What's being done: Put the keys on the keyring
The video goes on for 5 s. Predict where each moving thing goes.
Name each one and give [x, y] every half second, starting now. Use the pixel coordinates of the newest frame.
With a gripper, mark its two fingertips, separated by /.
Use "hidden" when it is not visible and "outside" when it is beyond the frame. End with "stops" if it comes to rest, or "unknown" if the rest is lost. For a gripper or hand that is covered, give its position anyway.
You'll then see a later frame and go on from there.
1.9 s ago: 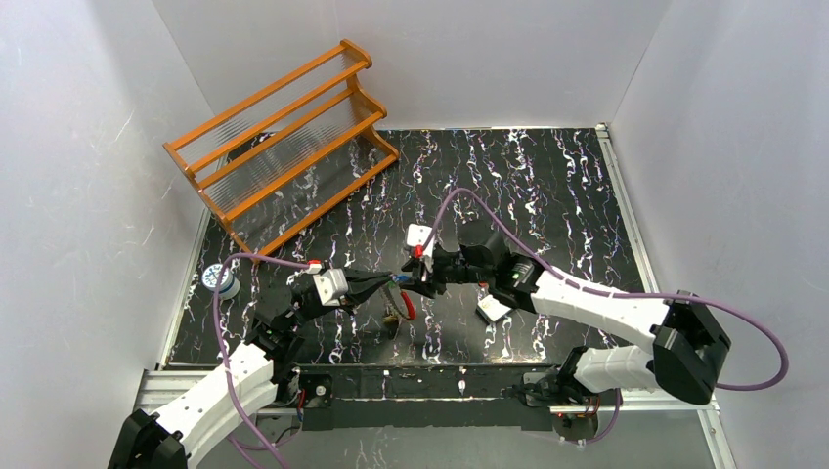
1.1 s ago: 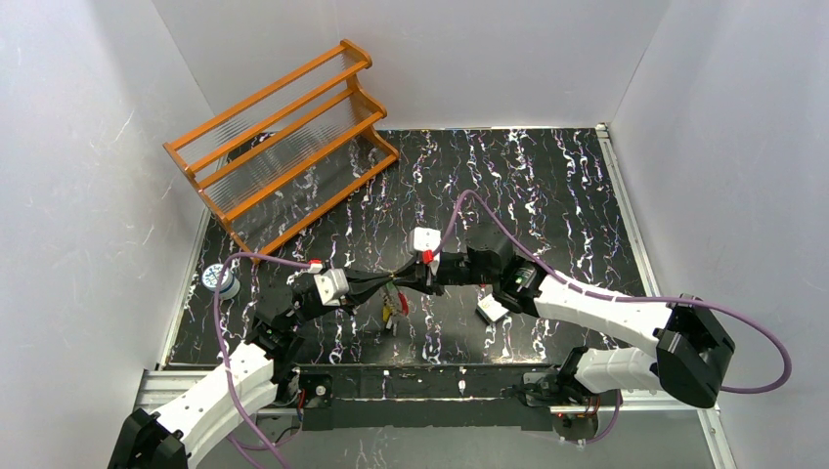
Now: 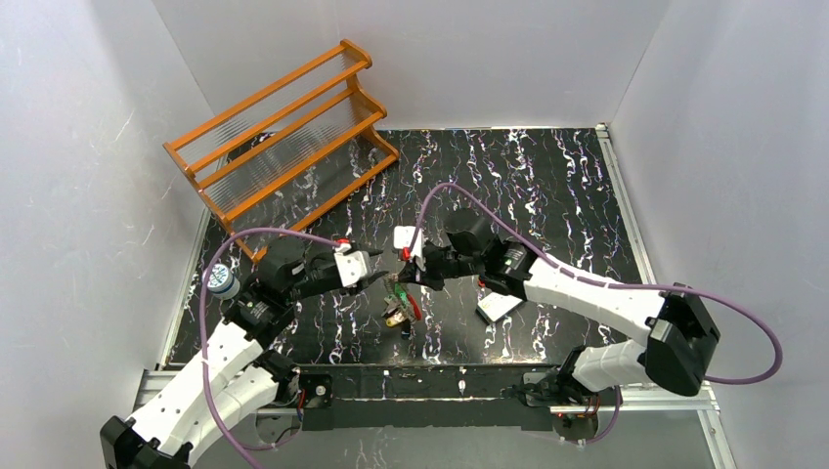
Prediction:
keyring with colored tagged keys: [402, 304] [400, 312] [400, 312] [400, 308] [400, 299] [399, 296] [399, 297] [396, 294] [404, 267] [410, 250] [402, 274]
robot's left gripper: [384, 253]/[389, 270] [388, 280]/[389, 289] [392, 283]/[392, 286] [390, 279]/[391, 282] [390, 269]/[391, 271] [393, 265]/[394, 267] [393, 266]/[394, 268] [392, 262]/[393, 264] [405, 224]/[407, 226] [402, 232]/[403, 233] [384, 255]/[385, 256]
robot's right gripper: [398, 278]/[398, 278] [391, 287]/[391, 287] [392, 288]/[392, 288] [391, 277]/[393, 268] [404, 268]/[405, 251] [399, 272]/[399, 266] [398, 274]/[397, 266] [408, 278]/[412, 248] [413, 269]/[425, 238] [416, 259]/[435, 234] [420, 253]/[443, 232]

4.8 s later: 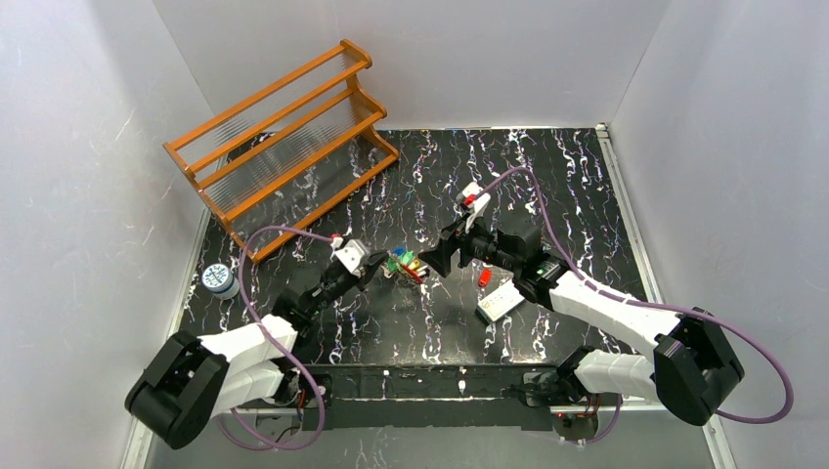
keyring with colored tagged keys: [407, 266] [391, 291] [392, 295] stops
robot's left gripper: [387, 250]/[388, 252] [372, 249]/[388, 265] [362, 248]/[390, 276] [354, 248]/[389, 254] [352, 268]/[387, 266] [344, 280]/[373, 277] [346, 278]/[368, 275] [347, 279]/[366, 276] [353, 283]/[365, 280] [358, 289]/[368, 283] [354, 294]/[366, 286]
robot's right gripper: [419, 252]/[441, 230] [422, 253]/[446, 234] [423, 252]/[447, 236] [421, 257]/[444, 248] [415, 273]/[430, 268] [412, 278]/[421, 276] [409, 271]/[414, 269] [416, 281]/[419, 280] [404, 280]/[410, 276] [401, 288]/[406, 284] [401, 289]/[406, 286]

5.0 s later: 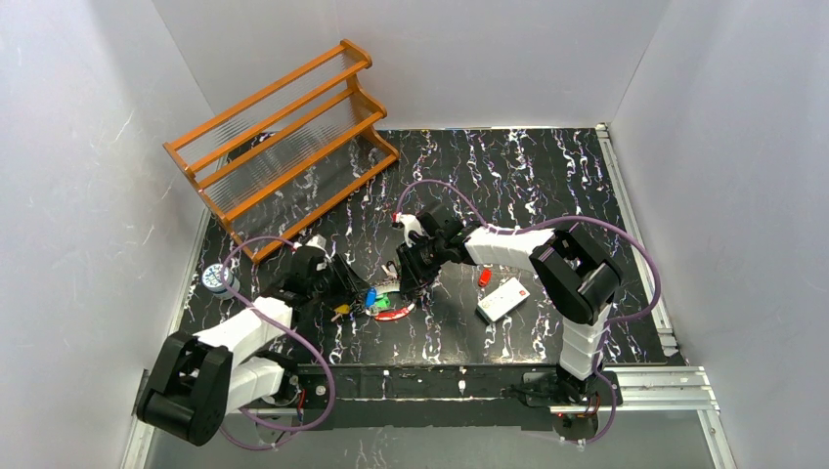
keyring with colored tagged keys: [391, 298] [390, 297] [387, 295] [393, 299] [402, 301] [410, 302] [411, 302] [415, 299] [421, 293] stops
robot's left gripper: [356, 294]/[368, 286] [368, 284]/[376, 277] [358, 278]/[368, 271] [356, 292]/[368, 285] [386, 308]/[398, 303] [365, 293]/[386, 286] [344, 290]/[362, 278] [342, 293]/[360, 280] [345, 297]/[362, 284] [349, 296]/[365, 284] [364, 298]/[373, 289]
robot's right gripper: [401, 289]/[406, 286] [401, 289]/[405, 286] [399, 287]/[405, 283] [400, 285]/[407, 280] [400, 273]/[408, 268] [400, 280]/[407, 275] [385, 297]/[387, 294] [386, 302]/[386, 302] [397, 286]/[397, 286] [399, 286]/[403, 283] [399, 292]/[405, 286]

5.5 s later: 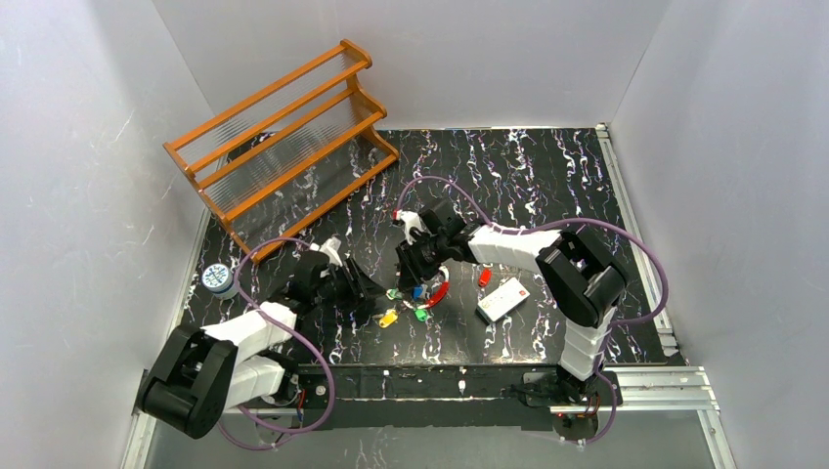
keyring with colored tagged keys: [422, 289] [424, 286] [424, 287] [426, 288] [426, 288] [430, 291] [435, 294] [429, 291] [415, 283] [405, 277] hidden
robot's left gripper: [375, 296]/[384, 290] [393, 279]/[404, 274] [399, 276]/[414, 269] [413, 265]/[419, 261] [396, 271]/[411, 267] [407, 280]/[423, 276] [423, 285]/[429, 283] [425, 284]/[431, 283] [415, 268]/[419, 268] [367, 250]/[371, 250] [334, 252]/[338, 253]
robot's right gripper: [400, 287]/[406, 282] [424, 261]/[431, 259] [437, 275]/[439, 275] [437, 279]/[438, 279] [434, 274]/[443, 272] [437, 285]/[441, 284] [435, 292]/[436, 292] [431, 290]/[432, 290] [417, 282]/[418, 282] [413, 258]/[419, 256] [425, 262]/[433, 261]

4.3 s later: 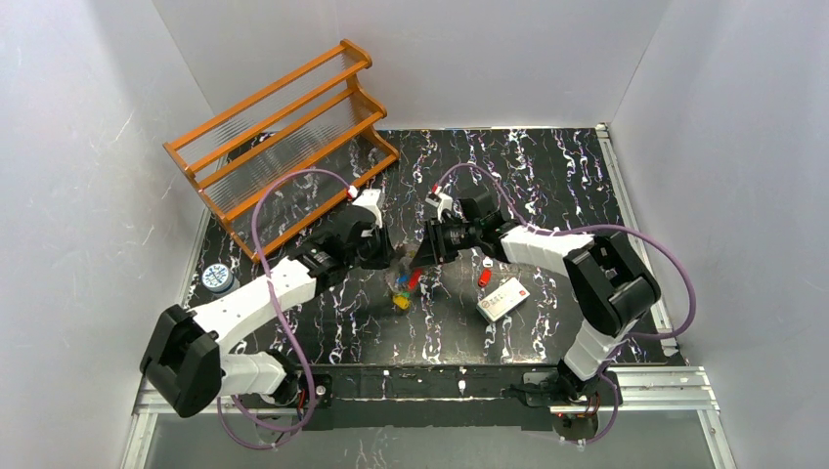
keyring with colored tagged keys: [405, 277] hidden [364, 277] stops
robot's left gripper: [391, 253]/[394, 253] [335, 251]/[339, 251] [358, 257]/[361, 258] [381, 267]/[411, 282] [382, 273]/[417, 276] [345, 255]/[369, 240] [318, 250]/[346, 239] [314, 257]/[344, 248] stops
robot's right gripper: [409, 265]/[414, 264] [423, 259]/[430, 257] [427, 260]/[436, 259] [438, 263]/[450, 261] [430, 268]/[441, 265] [406, 288]/[415, 284] [383, 290]/[390, 286] [381, 292]/[389, 288] [385, 275]/[390, 272] [392, 288]/[398, 286] [390, 289]/[394, 287]

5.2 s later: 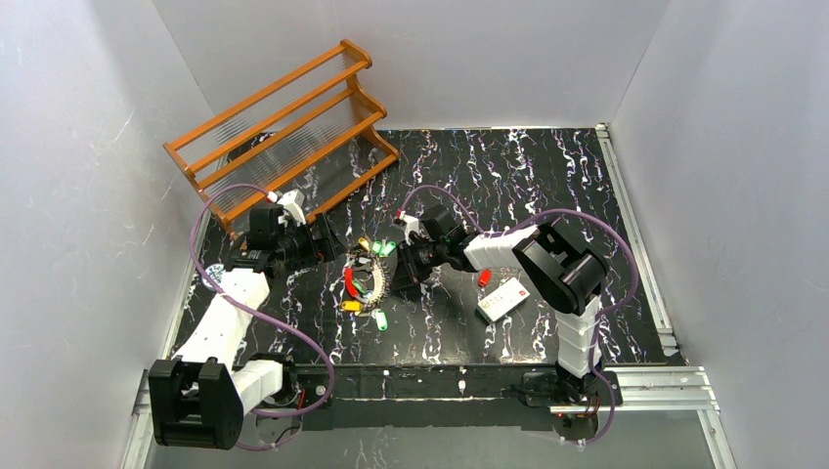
robot's left gripper: [315, 257]/[345, 248] [316, 257]/[345, 248] [316, 257]/[345, 249] [316, 257]/[346, 249] [320, 258]/[348, 249] [330, 263]/[354, 255] stops
robot's right gripper: [390, 288]/[391, 287] [391, 287]/[394, 285] [385, 290]/[388, 287] [379, 274]/[383, 270] [382, 274]/[392, 269] [387, 281]/[396, 277] [370, 302]/[376, 297] [372, 299]/[380, 294] [379, 292]/[379, 292] [391, 276]/[394, 273] [386, 274]/[394, 269]

